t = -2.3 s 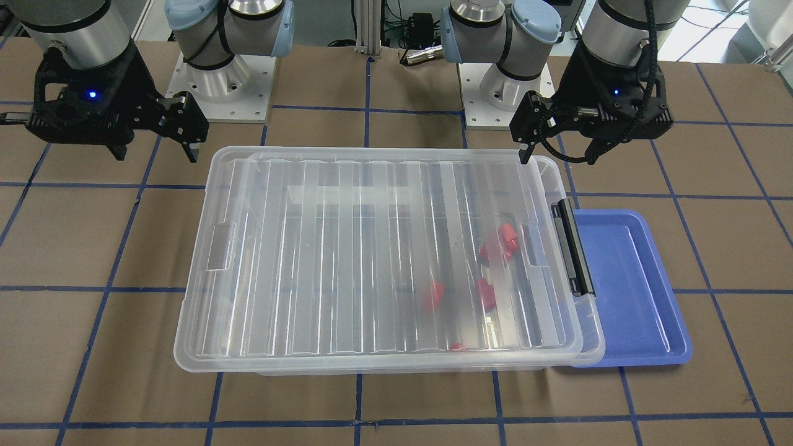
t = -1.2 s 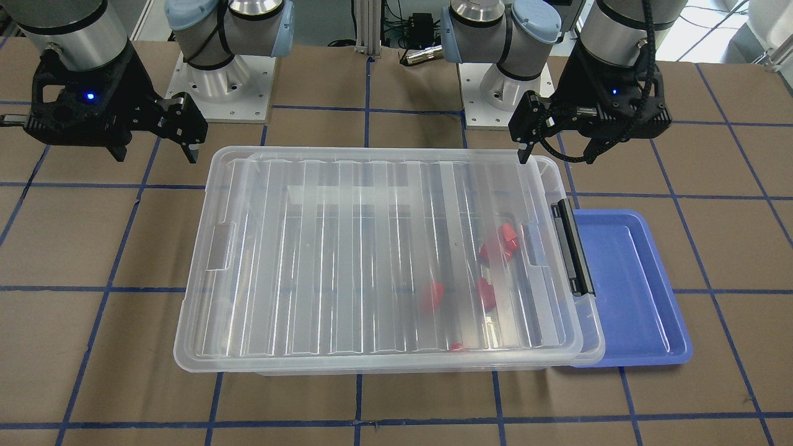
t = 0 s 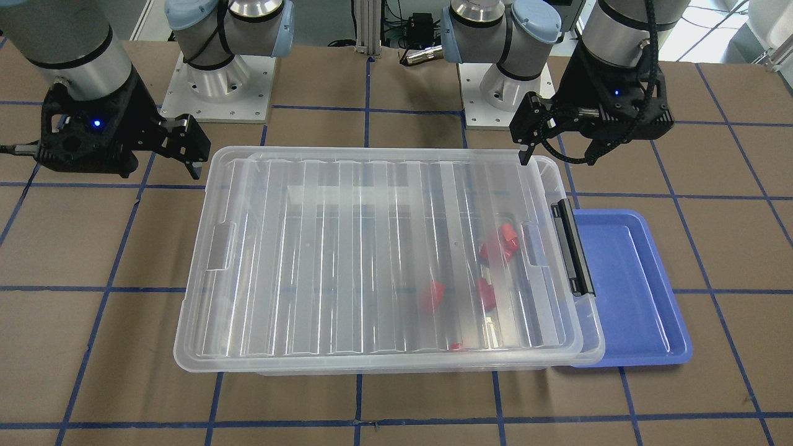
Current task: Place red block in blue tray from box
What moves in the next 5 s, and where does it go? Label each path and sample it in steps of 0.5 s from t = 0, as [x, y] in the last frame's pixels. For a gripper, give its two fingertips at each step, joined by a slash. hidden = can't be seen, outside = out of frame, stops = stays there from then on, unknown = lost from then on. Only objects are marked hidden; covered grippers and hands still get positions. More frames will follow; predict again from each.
clear ribbed plastic lid: [377, 258] [377, 258] [377, 258] [377, 258] [361, 260] [344, 261] [340, 261] [330, 259] [310, 257] [291, 255] [268, 254]
robot's right gripper: [196, 175]/[132, 174] [201, 232]/[139, 231] [209, 251]/[150, 250] [213, 258]/[156, 257] [196, 267]/[140, 264] [173, 269]/[115, 264] [166, 267]/[107, 262] [160, 266]/[100, 260] [142, 265]/[82, 259] [120, 262]/[58, 258] [97, 260]/[33, 258]

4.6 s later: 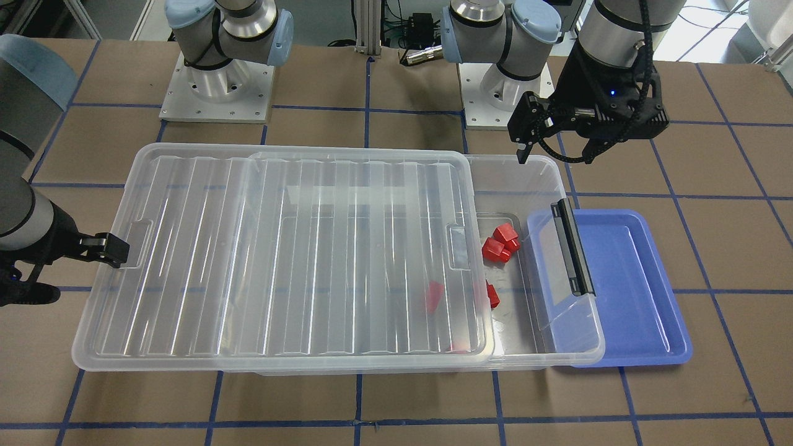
clear ribbed plastic lid: [289, 255] [265, 254] [255, 254] stops
robot's left gripper: [585, 157]/[526, 158] [585, 157]/[526, 158] [585, 157]/[526, 158] [584, 157]/[525, 158] [575, 191]/[517, 192] [545, 242]/[497, 249] [528, 261]/[484, 270] [523, 276]/[479, 282] [520, 286]/[477, 292] [512, 296]/[477, 299] [501, 294]/[485, 295]
robot's right gripper: [117, 262]/[55, 258] [93, 259]/[29, 257] [79, 257]/[14, 255] [66, 256]/outside [50, 224]/outside [69, 216]/outside [67, 218]/outside [70, 217]/outside stops

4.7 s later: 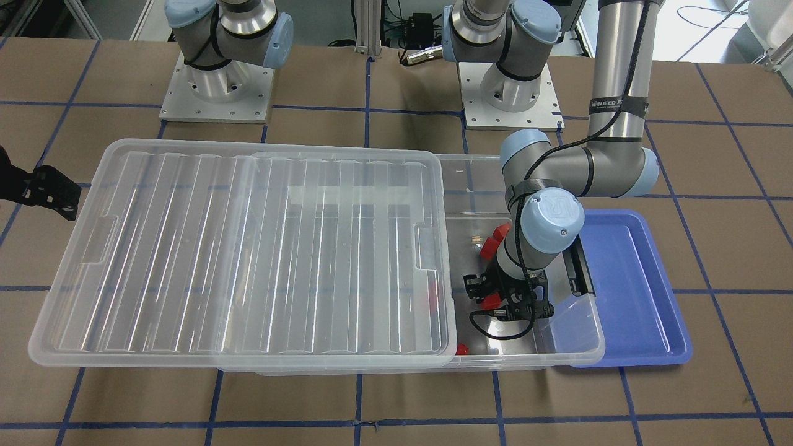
red block: [489, 296] [495, 287] [501, 277] [554, 258] [598, 251] [610, 265] [618, 277] [610, 282] stops
robot's left gripper: [505, 296]/[480, 298] [504, 290]/[488, 292] [515, 268]/[498, 270] [569, 246]/[550, 248] [650, 243]/[632, 243] [636, 268]/[621, 267] [629, 276]/[612, 275] [660, 246]/[615, 243] [624, 198]/[566, 194] [599, 163]/[537, 157] [596, 164]/[534, 158]
robot's right gripper: [71, 214]/outside [71, 214]/outside [70, 212]/outside [70, 212]/outside [71, 211]/outside [72, 211]/[0, 208] [71, 212]/outside [72, 211]/outside [71, 219]/[2, 216] [48, 221]/outside [42, 223]/outside

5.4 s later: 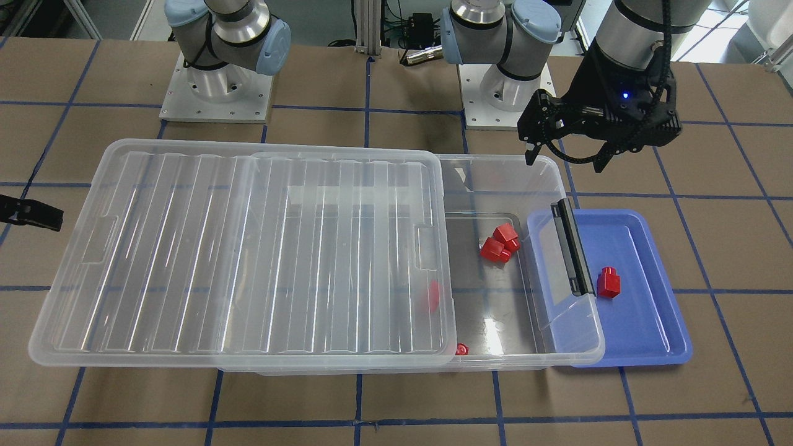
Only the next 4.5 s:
clear ribbed plastic lid: [250, 254] [257, 254] [264, 255] [288, 256] [327, 257] [367, 257] [383, 258] stops
robot's right gripper: [55, 224]/outside [65, 228]/[6, 219] [78, 230]/[21, 222] [105, 237]/[50, 227] [150, 244]/[96, 231] [187, 247]/[135, 232] [198, 247]/[147, 233] [190, 247]/[136, 233] [150, 227]/[87, 211] [185, 185]/[122, 172]

